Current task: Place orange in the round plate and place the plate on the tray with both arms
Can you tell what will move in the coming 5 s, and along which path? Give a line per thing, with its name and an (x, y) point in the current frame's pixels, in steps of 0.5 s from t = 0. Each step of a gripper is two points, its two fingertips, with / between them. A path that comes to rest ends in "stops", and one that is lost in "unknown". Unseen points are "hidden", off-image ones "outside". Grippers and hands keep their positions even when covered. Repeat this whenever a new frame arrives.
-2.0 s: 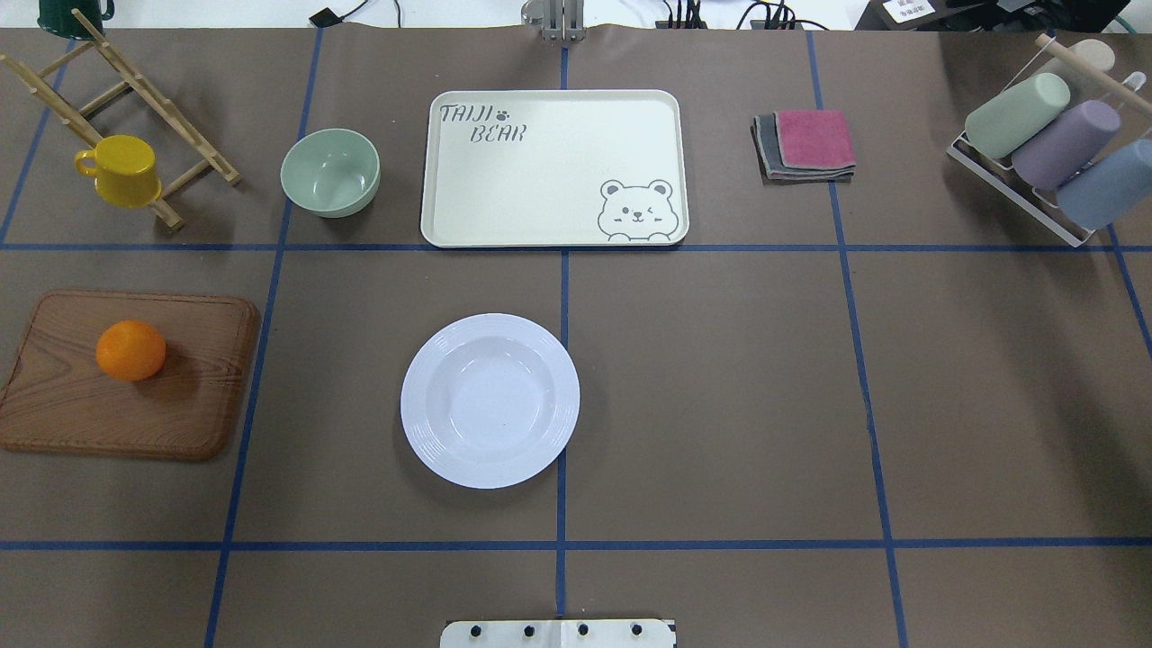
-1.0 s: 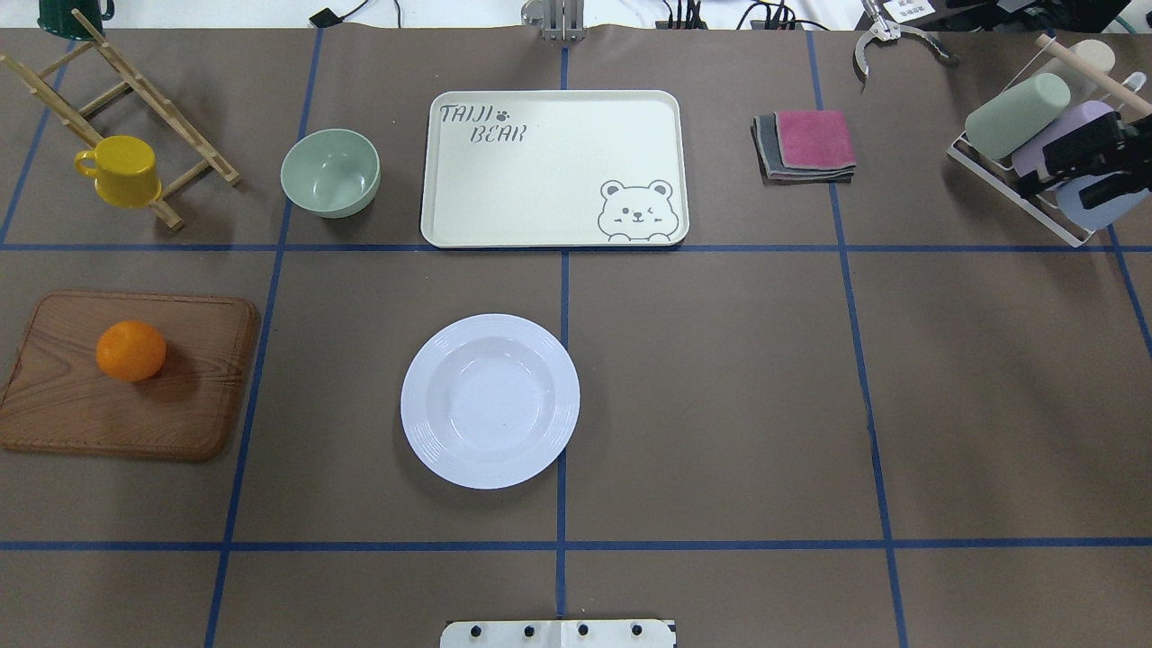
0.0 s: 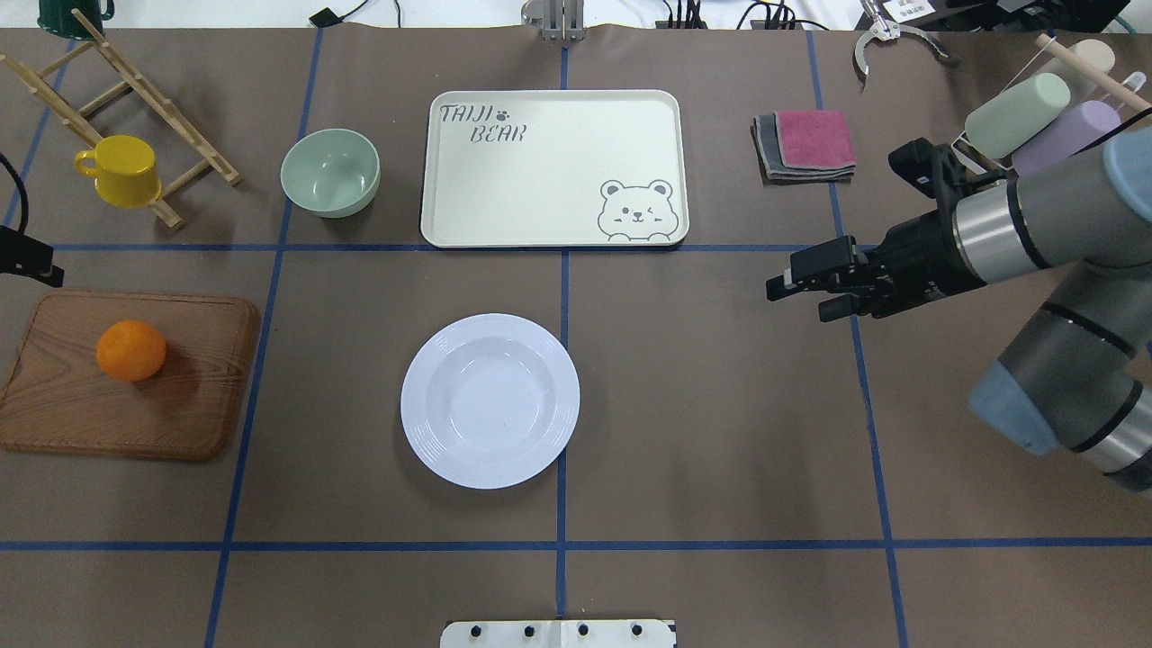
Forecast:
orange: (131, 351) (131, 351) (131, 351) (131, 351) (131, 351) (141, 353) (187, 324) (327, 312) (425, 355) (440, 374) (459, 388)
robot's left gripper: outside/(55, 279) (43, 306)/(116, 299) (68, 315)/(138, 307) (92, 331)/(159, 323) (97, 345)/(164, 337) (110, 352)/(170, 345) (158, 326)/(214, 319) (305, 314)/(362, 299) (393, 356)/(451, 342) (413, 379)/(474, 365) (412, 380)/(476, 365)
robot's right gripper: (766, 294)/(814, 315) (691, 328)/(739, 352) (675, 339)/(723, 364) (668, 346)/(716, 369) (663, 350)/(712, 374) (660, 353)/(708, 376) (625, 350)/(671, 371) (580, 346)/(623, 365) (564, 347)/(608, 365) (550, 369)/(594, 385) (534, 387)/(578, 401)

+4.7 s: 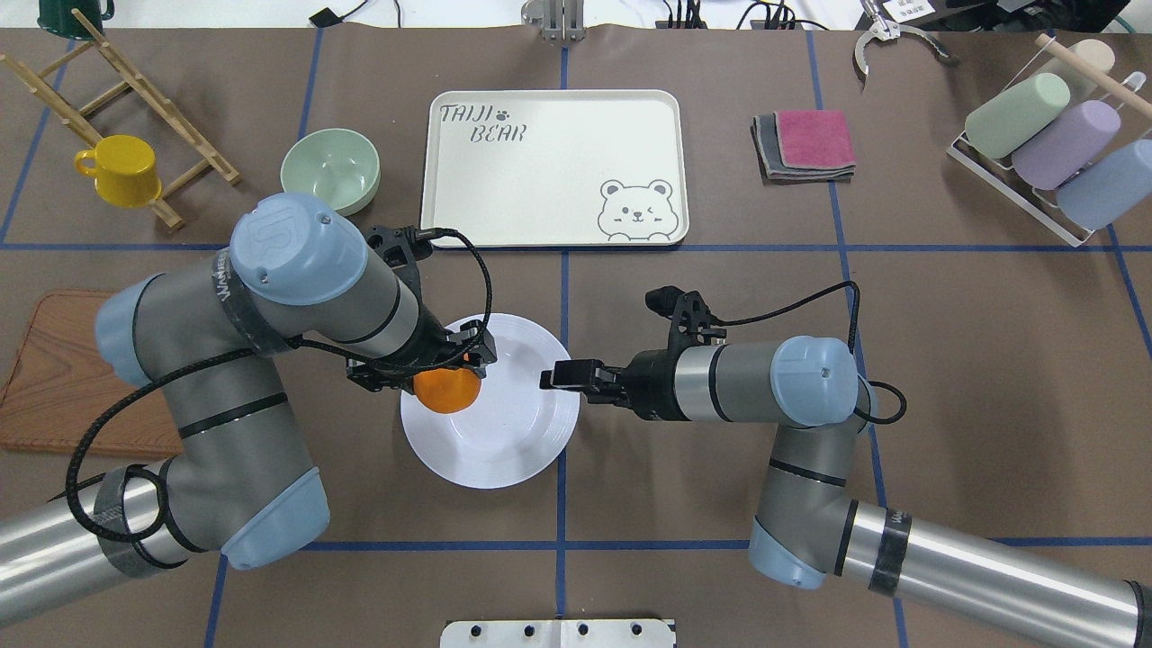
orange: (446, 382) (468, 393) (490, 405) (492, 412) (451, 403) (405, 390) (394, 383) (389, 347) (456, 234) (523, 163) (546, 159)
white round plate: (490, 400) (483, 400) (476, 400) (464, 400) (444, 397) (427, 394) (421, 386) (418, 350) (479, 243) (541, 175) (563, 172)
robot's left gripper: (415, 382)/(475, 368) (406, 375)/(476, 359) (402, 368)/(473, 353) (398, 366)/(469, 350) (383, 355)/(455, 342) (367, 343)/(440, 330) (359, 336)/(432, 322) (323, 323)/(397, 313) (178, 258)/(255, 267) (108, 233)/(185, 250) (103, 232)/(181, 249)
robot's right gripper: (541, 380)/(585, 395) (532, 388)/(574, 402) (525, 388)/(563, 400) (517, 385)/(549, 397) (515, 386)/(526, 391) (498, 383)/(500, 384) (491, 375)/(493, 376) (488, 343)/(490, 344) (532, 238)/(533, 240) (598, 204)/(599, 206) (602, 201)/(604, 204)

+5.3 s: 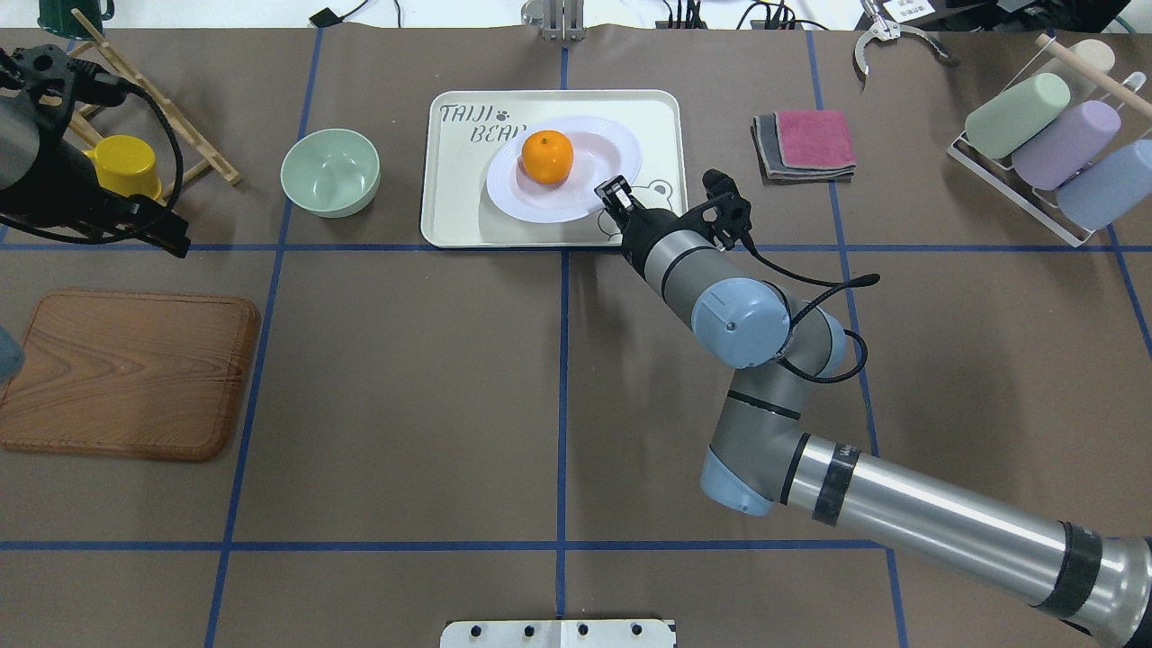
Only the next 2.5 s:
robot's left gripper: (101, 231)/(180, 248) (97, 231)/(176, 247) (81, 234)/(160, 252) outside/(76, 263) outside outside
robot's right gripper: (602, 190)/(610, 204) (619, 165)/(665, 209) (723, 194)/(790, 213) (924, 167)/(994, 171) (1112, 219)/outside outside

